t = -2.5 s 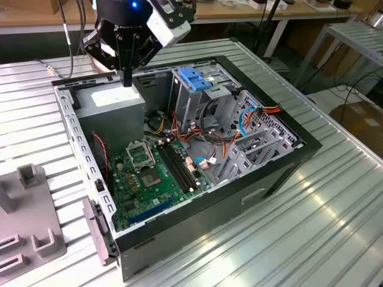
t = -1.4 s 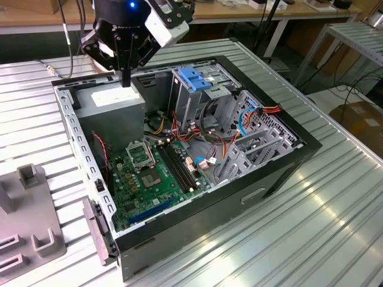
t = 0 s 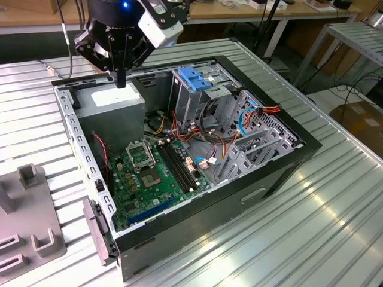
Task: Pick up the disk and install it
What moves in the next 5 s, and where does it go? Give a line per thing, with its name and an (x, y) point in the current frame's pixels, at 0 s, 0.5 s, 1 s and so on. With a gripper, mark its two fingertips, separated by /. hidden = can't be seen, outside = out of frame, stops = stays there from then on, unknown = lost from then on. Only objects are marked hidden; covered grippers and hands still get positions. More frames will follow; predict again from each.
gripper: (122, 87)/(122, 87) (120, 87)/(120, 87) (119, 87)/(119, 87) (117, 88)/(117, 88) (116, 88)/(115, 88) (114, 88)/(114, 88) (112, 89)/(112, 89) (111, 89)/(111, 89) (110, 89)/(110, 89) (108, 90)/(108, 90) (107, 90)/(107, 90)

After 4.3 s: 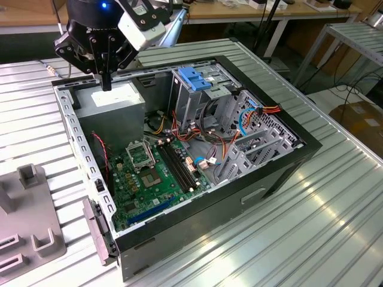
gripper: (109, 89)/(109, 89) (107, 90)/(107, 90) (106, 90)/(106, 90) (104, 90)/(104, 90) (103, 91)/(103, 91) (103, 91)/(102, 91) (102, 91)/(102, 91) (100, 91)/(100, 91) (99, 91)/(99, 91) stops

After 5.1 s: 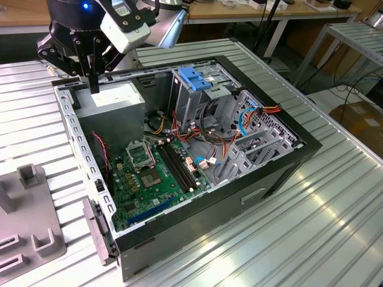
gripper: (97, 92)/(97, 92) (96, 92)/(96, 92) (95, 92)/(95, 92) (94, 93)/(94, 93) (92, 93)/(92, 93) (91, 93)/(91, 93) (90, 94)/(90, 94) (89, 94)/(89, 94) (88, 94)/(88, 94) stops

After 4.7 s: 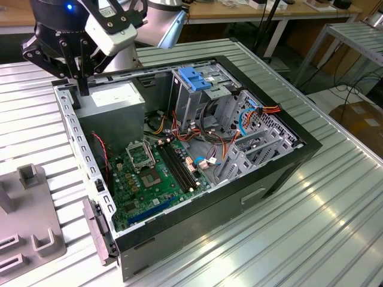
gripper: (87, 94)/(87, 94) (86, 95)/(86, 95) (85, 95)/(84, 95) (84, 95)/(84, 95) (82, 95)/(82, 95) (81, 96)/(81, 96) (80, 96)/(80, 96) (77, 97)/(77, 97) (71, 98)/(71, 98) (63, 99)/(63, 99) (56, 100)/(56, 100)

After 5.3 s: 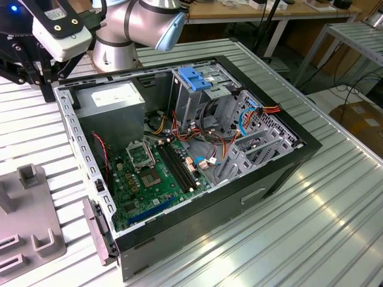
gripper: (52, 101)/(52, 101) (46, 103)/(46, 103) (37, 105)/(36, 105) (29, 107)/(29, 107) (22, 108)/(22, 108) (15, 107)/(15, 107) (8, 108)/(7, 108) outside outside outside outside

